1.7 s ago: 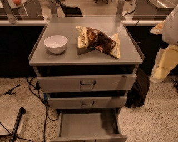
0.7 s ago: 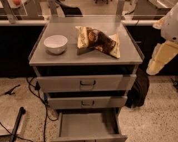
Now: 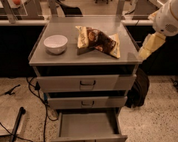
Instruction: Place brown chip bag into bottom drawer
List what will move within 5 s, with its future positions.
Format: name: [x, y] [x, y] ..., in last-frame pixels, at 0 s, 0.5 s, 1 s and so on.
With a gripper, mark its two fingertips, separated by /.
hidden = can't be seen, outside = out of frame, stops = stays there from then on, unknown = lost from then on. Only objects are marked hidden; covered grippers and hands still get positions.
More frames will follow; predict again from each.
robot gripper: [140, 59]/[149, 18] [128, 55]/[139, 18] [115, 52]/[128, 18] [108, 50]/[120, 20] [102, 50]/[113, 22] [96, 51]/[106, 26] [93, 50]/[102, 29] [92, 48]/[99, 33] [91, 46]/[95, 37] [92, 44]/[96, 37] [93, 42]/[96, 37]

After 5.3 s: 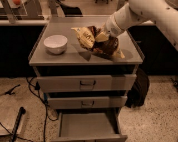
brown chip bag: [98, 42] [100, 43] [101, 45] [103, 48] [107, 57] [103, 77] [96, 94] [93, 105] [93, 106] [97, 112] [99, 117]
robot gripper: [94, 41]/[97, 36] [97, 42]/[99, 38] [97, 44]/[99, 39] [99, 47]/[101, 42] [103, 55]/[105, 50] [99, 74]/[101, 69] [93, 92]/[95, 87] [90, 104]/[92, 100] [90, 105]/[92, 101] [94, 111]/[95, 106] [97, 116]/[98, 112]

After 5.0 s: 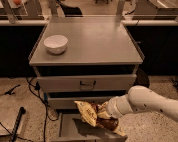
brown chip bag: [99, 117] [100, 122] [100, 123] [100, 124] [99, 126] [99, 126] [98, 125] [97, 124] [95, 124] [93, 123] [92, 122]
robot gripper: [97, 116]/[98, 112] [97, 122]/[99, 118] [97, 122]/[98, 118] [97, 123]/[98, 120] [96, 125]/[98, 122] [96, 125]/[98, 122] [96, 125]/[98, 121] [95, 124]/[96, 121] [93, 123]/[95, 120] [91, 122]/[93, 119] [90, 121]/[92, 118]

